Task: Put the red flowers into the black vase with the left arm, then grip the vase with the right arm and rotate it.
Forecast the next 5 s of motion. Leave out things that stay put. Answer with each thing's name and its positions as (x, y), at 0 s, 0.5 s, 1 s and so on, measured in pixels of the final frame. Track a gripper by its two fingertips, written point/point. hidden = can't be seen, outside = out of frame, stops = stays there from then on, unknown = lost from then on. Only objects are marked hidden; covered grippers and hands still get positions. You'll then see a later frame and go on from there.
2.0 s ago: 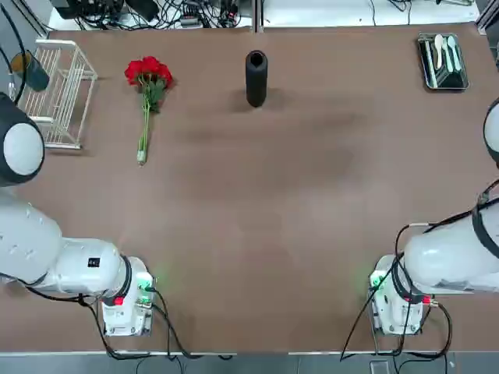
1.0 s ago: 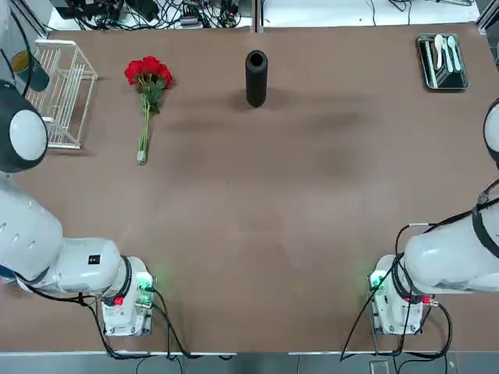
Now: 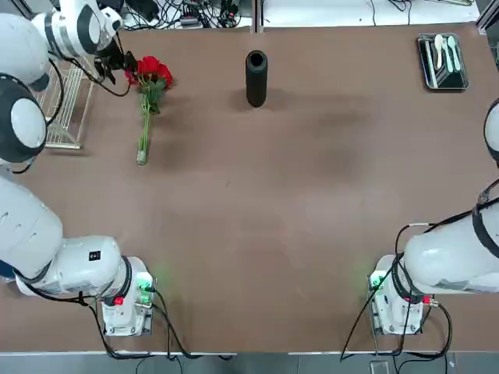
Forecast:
red flower bouquet: (147, 97) (147, 97) (147, 97) (147, 97) (147, 97) (144, 95) (141, 89) (138, 66) (134, 39) (130, 12) hidden
left gripper: (136, 76)/(114, 83) (142, 90)/(120, 97) (147, 103)/(125, 110) (151, 113)/(130, 119) (152, 117)/(135, 121) (146, 115)/(139, 117) (145, 107)/(140, 109) (141, 77)/(136, 78) (136, 42)/(131, 43) (130, 7)/(126, 8) outside

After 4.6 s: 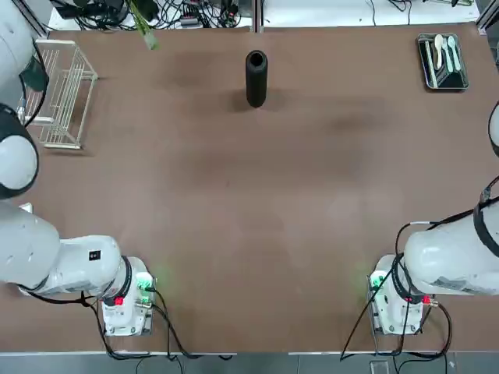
right gripper: (423, 1)/(453, 6) (424, 1)/(454, 7) (424, 2)/(454, 7) (425, 2)/(455, 8) (426, 4)/(456, 9) (428, 5)/(458, 10) (430, 6)/(459, 11) (431, 7)/(461, 12) (424, 8)/(453, 13) (418, 9)/(447, 14) (413, 11)/(441, 15)

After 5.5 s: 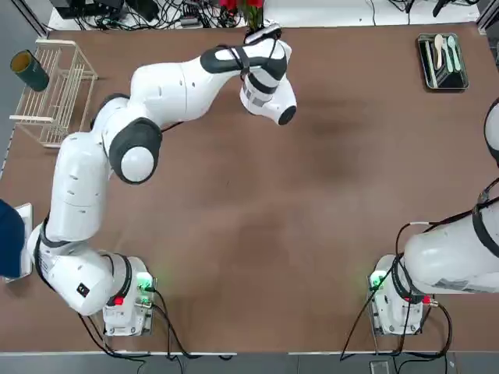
red flower bouquet: (249, 14) (248, 23) (250, 28) (253, 33) (247, 35) (243, 37) (243, 39) (242, 42) (242, 46) (243, 43) (246, 41)
left gripper: (251, 26)/(257, 24) (251, 39)/(256, 38) (252, 44)/(258, 43) (252, 49)/(259, 47) (246, 49)/(259, 44) (243, 49)/(260, 41) (244, 50)/(261, 42) (244, 52)/(261, 45) (245, 56)/(261, 49) stops

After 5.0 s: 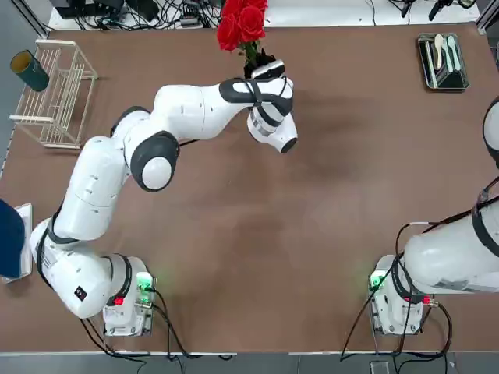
right gripper: (403, 17)/(431, 20) (403, 17)/(431, 20) (403, 17)/(431, 20) (403, 17)/(431, 20) (402, 17)/(430, 20) (402, 17)/(430, 20) (398, 16)/(426, 19) (395, 15)/(421, 18) (385, 14)/(412, 17) (354, 18)/(379, 23) (306, 35)/(328, 43)

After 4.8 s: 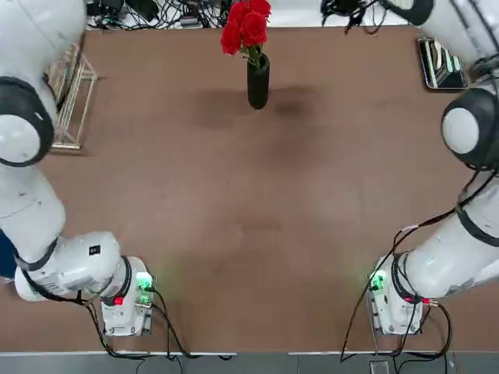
red flower bouquet: (249, 42) (249, 42) (249, 42) (249, 42) (249, 42) (249, 43) (252, 44) (257, 40) (258, 38) (257, 45) (259, 57)
black cylindrical vase: (258, 81) (258, 81) (258, 81) (258, 81) (258, 81) (259, 81) (260, 81) (254, 80) (262, 77) (265, 82) (268, 87)
right gripper: (323, 25)/(346, 33) (281, 50)/(301, 58) (270, 59)/(291, 70) (264, 53)/(283, 69) (260, 53)/(279, 72) (258, 55)/(275, 73) (261, 56)/(272, 72) (261, 59)/(270, 72) (266, 54)/(274, 67) (267, 56)/(273, 68) (268, 59)/(273, 70)

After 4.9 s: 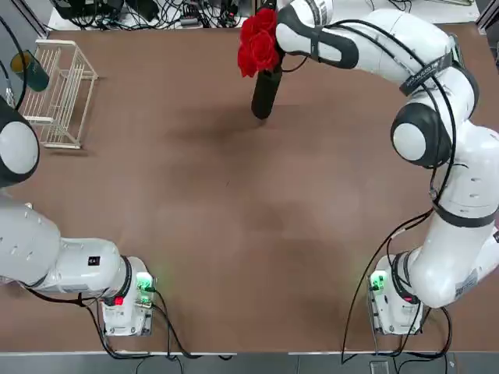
red flower bouquet: (260, 53) (255, 72) (255, 72) (256, 72) (256, 72) (259, 67) (262, 63) (264, 59) (264, 57) stops
right gripper: (269, 59)/(274, 71) (265, 56)/(268, 67) (265, 56)/(268, 67) (265, 57)/(268, 68) (265, 57)/(268, 68) (268, 56)/(273, 67) (272, 55)/(277, 67) (274, 53)/(281, 65) (273, 51)/(284, 64) (273, 47)/(286, 60) (272, 41)/(286, 54)

